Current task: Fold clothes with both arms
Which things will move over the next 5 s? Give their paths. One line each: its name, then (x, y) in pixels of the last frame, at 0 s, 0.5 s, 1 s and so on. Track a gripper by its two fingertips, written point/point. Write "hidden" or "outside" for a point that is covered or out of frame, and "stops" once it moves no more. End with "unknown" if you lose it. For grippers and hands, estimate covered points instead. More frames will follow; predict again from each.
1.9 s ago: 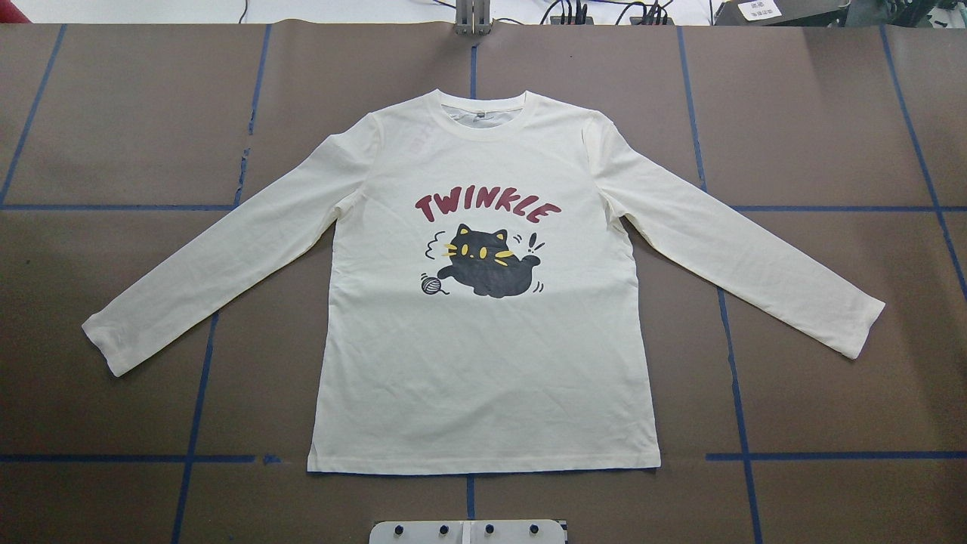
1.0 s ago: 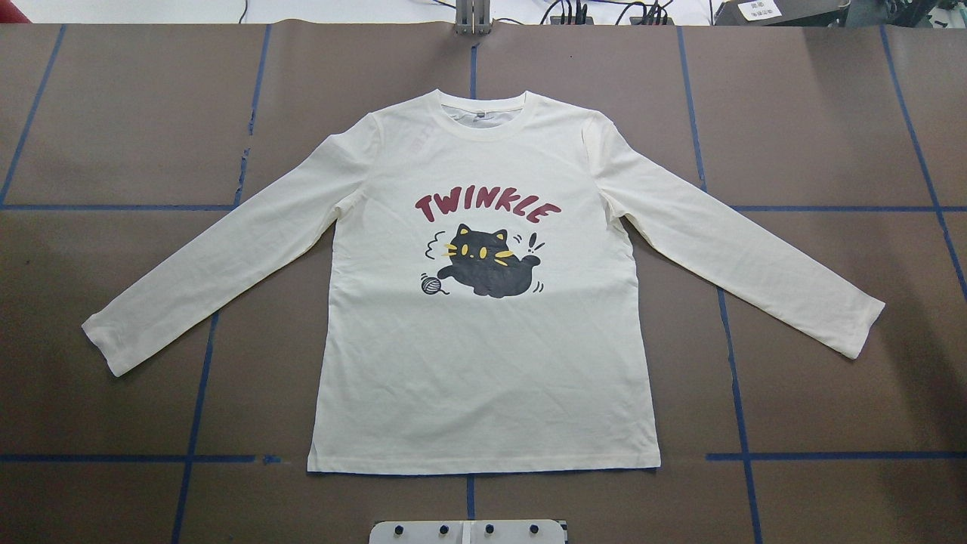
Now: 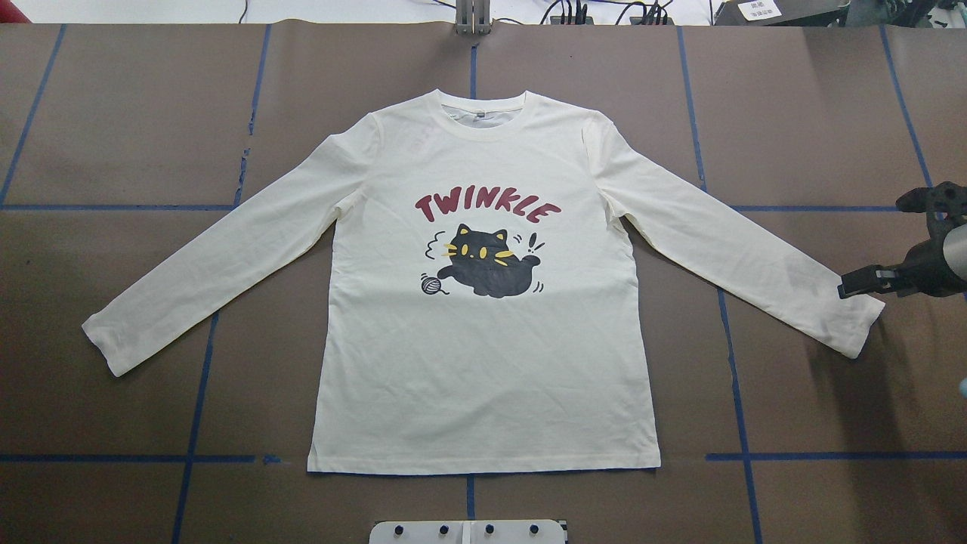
white long-sleeved cat shirt: (482, 284) (482, 284) (482, 284) (482, 284) (483, 284) (482, 284) (470, 283) (459, 282) (451, 282) stops
robot's right gripper: (843, 292)/(898, 290) (842, 312)/(895, 311) (848, 324)/(902, 323) (847, 327)/(892, 326) (855, 328)/(869, 328) (851, 317)/(853, 317) (771, 222)/(772, 222) (613, 99)/(614, 99) (465, 98)/(466, 99) (391, 160)/(392, 160) (353, 172)/(354, 172)

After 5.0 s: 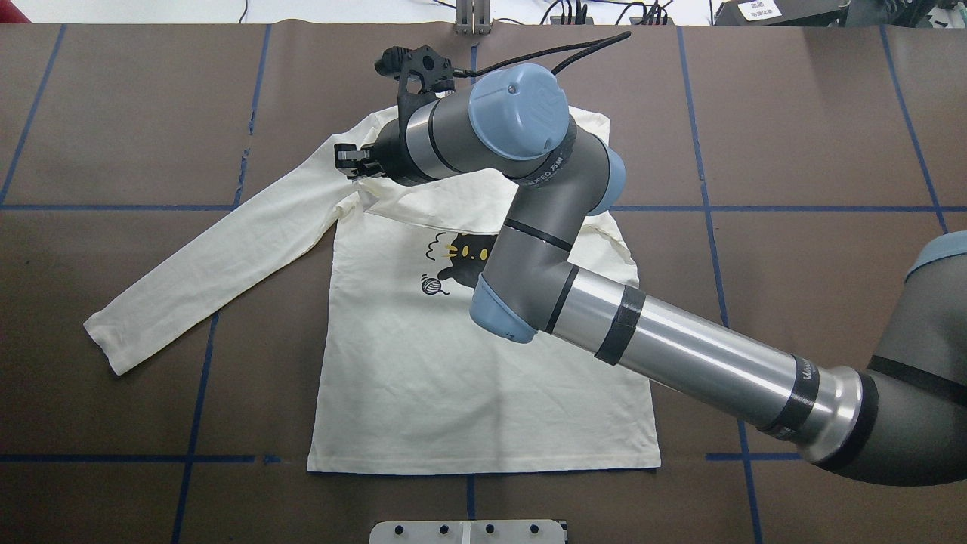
robot's left gripper: outside outside outside (18, 172)/(83, 168) (69, 267)/(129, 249) (59, 299)/(115, 280) (73, 320)/(128, 303) (78, 332)/(130, 317) (77, 336)/(127, 323) (80, 338)/(122, 327) (87, 338)/(120, 329)
robot's right gripper: (352, 173)/(353, 173) (328, 207)/(354, 208) (339, 209)/(397, 216) (475, 150)/(530, 161) (638, 125)/(692, 127) (682, 123)/(736, 122) (683, 123)/(737, 122) stops

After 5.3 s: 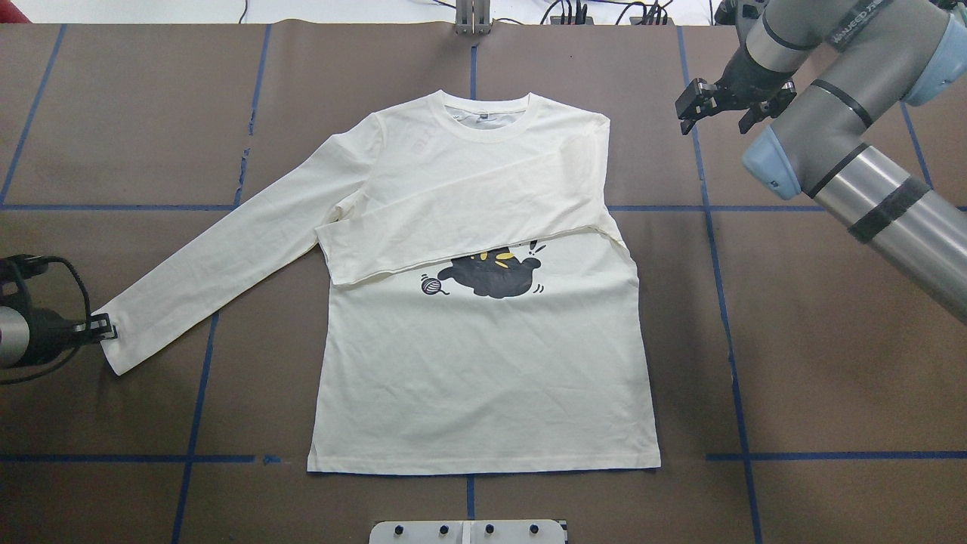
white long-sleeved cat shirt: (449, 289) (450, 289) (454, 289) (465, 289) (477, 289) (483, 289) stops
robot's left gripper: (97, 336)/(116, 331) (114, 330)/(115, 330) (163, 313)/(163, 313) (272, 237)/(272, 237) (384, 170)/(384, 170) (517, 191)/(517, 190) (599, 248)/(601, 248) (602, 269)/(640, 257) (562, 258)/(620, 245) (447, 219)/(506, 217) (322, 210)/(384, 219)
robot's right gripper: (685, 132)/(738, 131) (687, 134)/(740, 133) (703, 138)/(756, 138) (732, 145)/(786, 145) (748, 148)/(803, 149) (753, 150)/(808, 151) (753, 151)/(808, 152) (749, 149)/(804, 150) (736, 170)/(792, 172) (689, 240)/(746, 248) (624, 326)/(683, 340)

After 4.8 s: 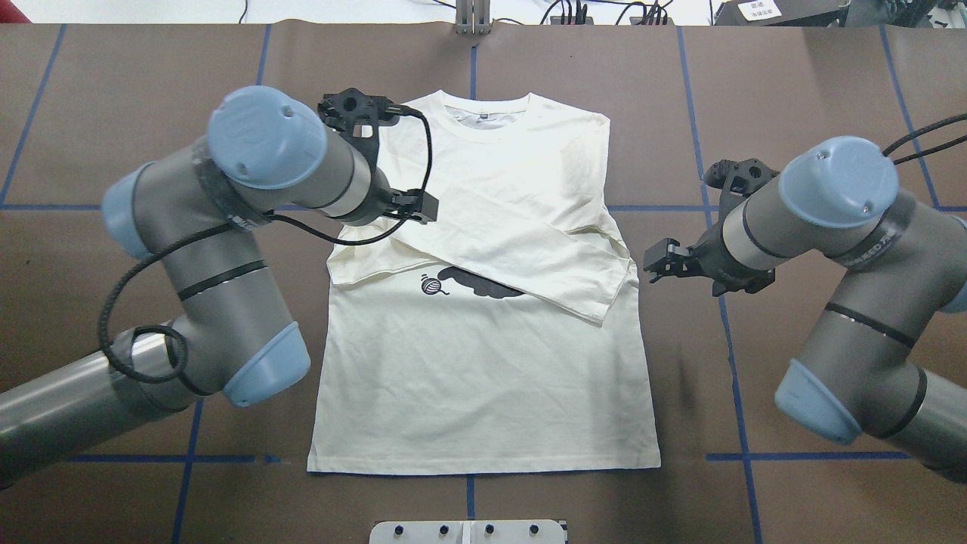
robot's left gripper: (365, 211)/(424, 217) (298, 214)/(364, 224) (294, 219)/(361, 229) (303, 227)/(370, 234) (308, 233)/(375, 241) (314, 243)/(382, 250) (320, 246)/(387, 254) (323, 263)/(390, 269) (333, 380)/(398, 374) (311, 441)/(374, 430) (303, 458)/(363, 447)
robot's right gripper: (653, 278)/(712, 290) (602, 388)/(661, 401) (610, 445)/(669, 456) (630, 450)/(689, 462) (631, 452)/(683, 463) (634, 457)/(675, 465) (648, 464)/(656, 465) (648, 453)/(650, 454) (651, 428)/(652, 428) (648, 420)/(650, 420) (647, 418)/(649, 419)

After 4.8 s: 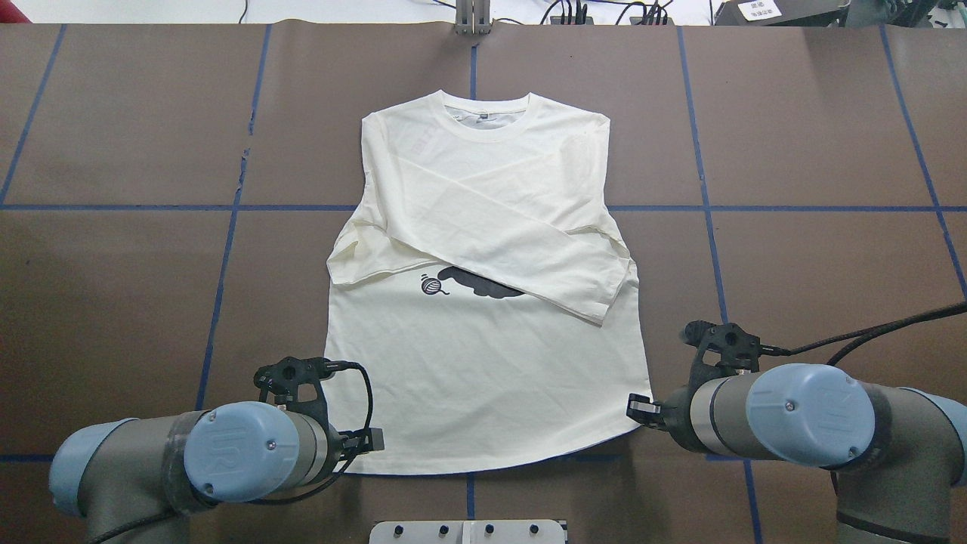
white long-sleeved cat shirt: (483, 289) (483, 289) (483, 289) (483, 289) (483, 290) (484, 293) (487, 318) (491, 343) (494, 332) (493, 275) (487, 256)
robot's left gripper: (304, 454)/(366, 443) (300, 458)/(358, 448) (296, 459)/(343, 450) (310, 457)/(334, 452) (325, 455)/(325, 455) (327, 455)/(327, 455) (315, 468)/(316, 468) (291, 507)/(292, 507) (318, 458)/(318, 458) (316, 289)/(316, 289) (320, 207)/(320, 207)
robot's right gripper: (648, 419)/(649, 419) (647, 419)/(648, 419) (648, 418)/(649, 419) (648, 417)/(649, 417) (651, 416)/(652, 416) (667, 417)/(668, 417) (686, 484)/(688, 484) (685, 534)/(686, 535) (679, 440)/(680, 440) (666, 285)/(667, 286) (649, 185)/(650, 185)

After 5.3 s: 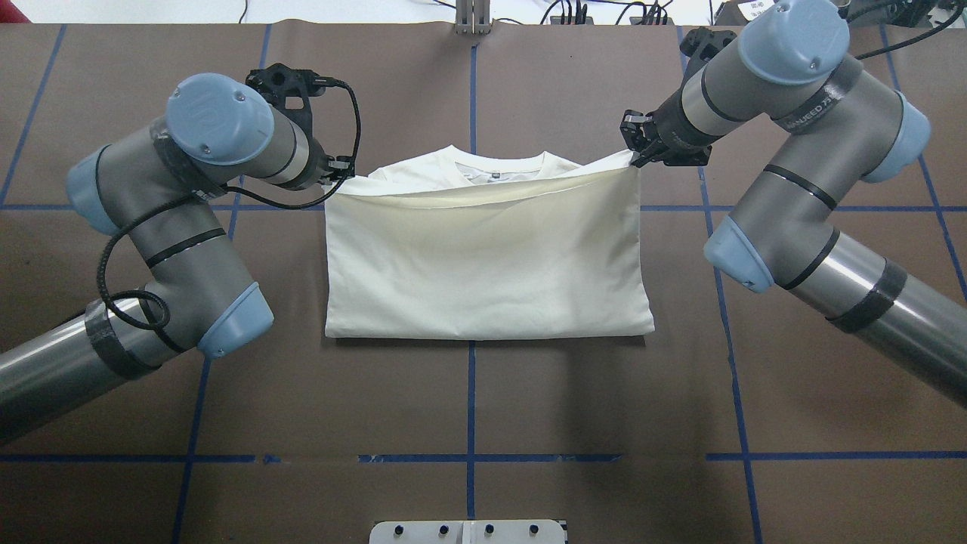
white long-sleeved cat shirt: (486, 248) (485, 243) (485, 243) (485, 243) (485, 243) (485, 243) (492, 249) (503, 258) (515, 267) (570, 342) (576, 358)
robot's left gripper: (327, 178)/(327, 178) (324, 169)/(324, 169) (336, 163)/(337, 163) (333, 168)/(345, 168) (315, 163)/(369, 162) (319, 159)/(377, 159) (316, 163)/(375, 162) (314, 165)/(372, 164) (313, 165)/(372, 164) (313, 164)/(372, 163) (332, 200)/(389, 195)
robot's right gripper: (636, 162)/(637, 163) (637, 162)/(638, 162) (628, 162)/(629, 163) (622, 171)/(628, 173) (606, 164)/(646, 179) (618, 248)/(671, 261) (614, 294)/(664, 303) (626, 308)/(642, 311) (652, 333)/(653, 333) (690, 467)/(693, 467) (670, 482)/(709, 480)

